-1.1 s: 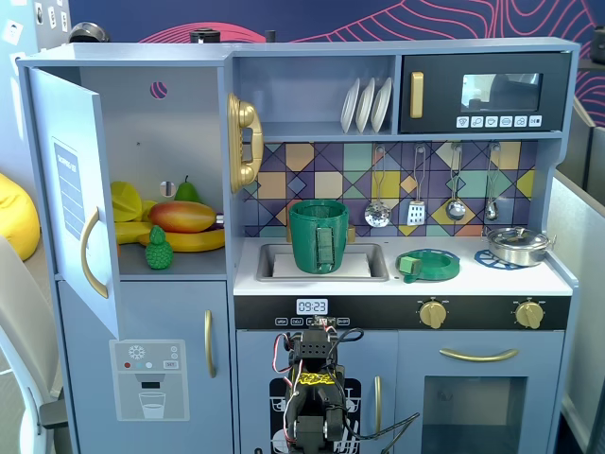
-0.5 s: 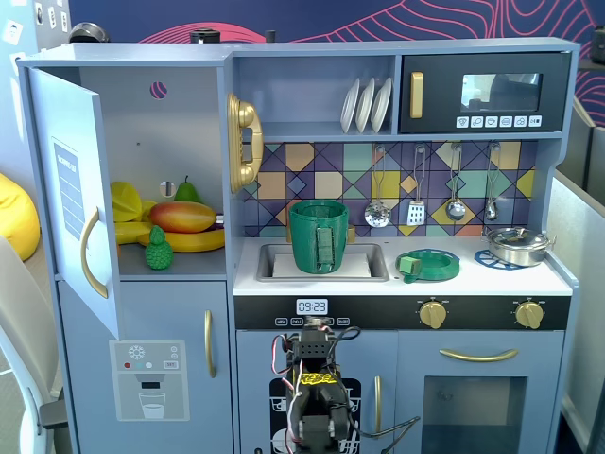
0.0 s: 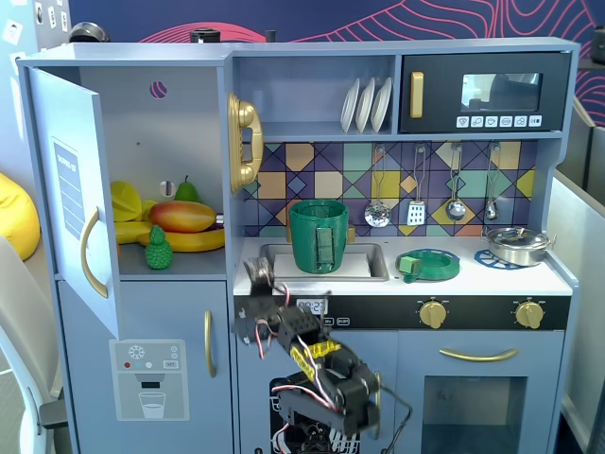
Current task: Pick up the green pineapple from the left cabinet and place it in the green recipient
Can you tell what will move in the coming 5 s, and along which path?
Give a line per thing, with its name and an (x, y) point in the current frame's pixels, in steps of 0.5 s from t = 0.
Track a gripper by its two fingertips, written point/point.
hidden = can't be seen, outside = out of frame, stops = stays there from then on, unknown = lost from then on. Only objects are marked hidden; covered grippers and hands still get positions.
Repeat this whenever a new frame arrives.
green toy pineapple: (159, 248) (159, 248) (159, 248) (159, 248) (159, 248) (159, 248) (160, 247) (172, 242) (199, 232) hidden hidden
gripper: (245, 321)/(244, 322) (219, 258)/(189, 267) (204, 245)/(167, 253) (196, 242)/(153, 253) (187, 239)/(145, 251) (179, 236)/(137, 249) (169, 233)/(139, 243) (172, 231)/(164, 236) (220, 211)/(211, 217) (314, 168)/(304, 170) (338, 165)/(329, 167)

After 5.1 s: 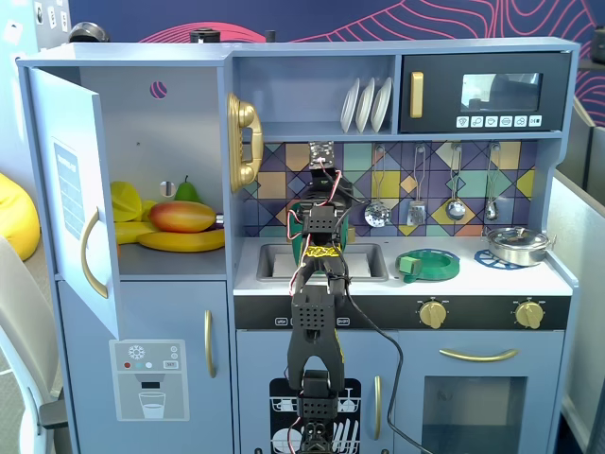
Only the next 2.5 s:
gripper: (338, 165)/(327, 166) (337, 164)/(298, 164) (331, 259)/(291, 256) (331, 362)/(299, 356) (328, 415)/(302, 412) (328, 416)/(303, 413)

